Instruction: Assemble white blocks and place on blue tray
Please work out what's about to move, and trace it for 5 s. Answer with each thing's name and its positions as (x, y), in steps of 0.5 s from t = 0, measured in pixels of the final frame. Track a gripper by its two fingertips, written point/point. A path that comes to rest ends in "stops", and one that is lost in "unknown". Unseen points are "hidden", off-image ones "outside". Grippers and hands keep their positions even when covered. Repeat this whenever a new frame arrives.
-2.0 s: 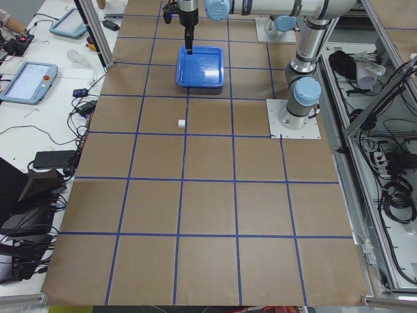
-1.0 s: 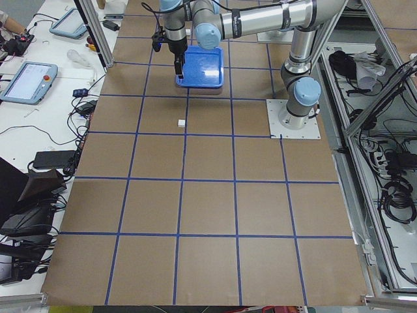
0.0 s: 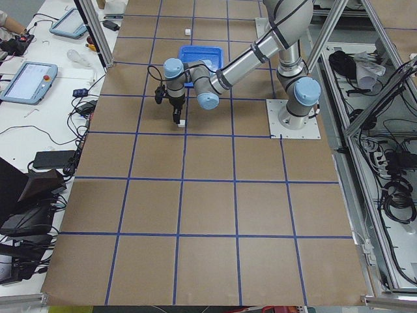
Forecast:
small white block: (182, 123) (182, 123) (182, 120) (181, 116) (181, 112) (188, 96) (194, 80) (199, 67) stops
robot's left gripper: (179, 124)/(181, 111) (180, 129)/(181, 116) (181, 129)/(182, 120) (181, 127)/(181, 122) (180, 117)/(181, 111) (184, 97)/(184, 92) (192, 79)/(192, 74) (199, 71)/(198, 67) (201, 70)/(200, 66) stops
robot's right gripper: outside outside (196, 1)/(185, 0) (193, 10)/(180, 10) (190, 18)/(177, 19) (194, 25)/(181, 26) (197, 29)/(184, 30) (196, 30)/(184, 31) (196, 31)/(183, 32) stops

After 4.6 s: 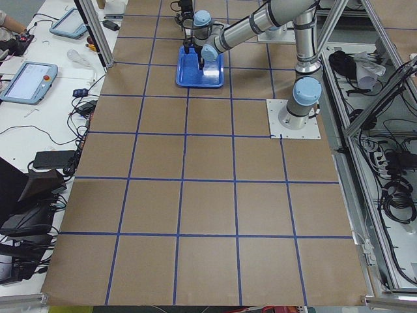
robot's left gripper: (201, 70)/(200, 65) (202, 70)/(202, 66) (202, 71)/(201, 61) (196, 68)/(195, 59) (190, 66)/(189, 64) (191, 66)/(191, 66) (198, 72)/(198, 72) (202, 71)/(202, 71) stops
robot's right gripper: (196, 32)/(184, 33) (194, 33)/(186, 34) (193, 34)/(187, 34) (192, 33)/(187, 34) (192, 30)/(186, 31) (194, 37)/(188, 38) (196, 48)/(190, 49) (201, 56)/(195, 56) (203, 61)/(197, 61) stops

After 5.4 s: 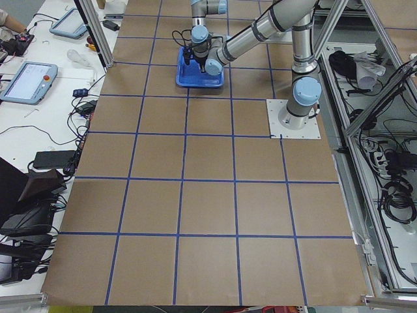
robot's left gripper: (203, 71)/(203, 71) (203, 72)/(203, 72) (203, 72)/(203, 72) (203, 71)/(203, 71) (203, 70)/(203, 70) (204, 69)/(204, 69) (205, 68)/(205, 68) (201, 66)/(201, 66) (192, 62)/(192, 62) (195, 64)/(195, 64) (200, 55)/(200, 54)
robot's right gripper: (204, 63)/(199, 63) (205, 64)/(200, 64) (207, 64)/(200, 65) (209, 61)/(196, 62) (206, 51)/(195, 49) (198, 33)/(193, 29) (191, 6)/outside outside outside outside outside

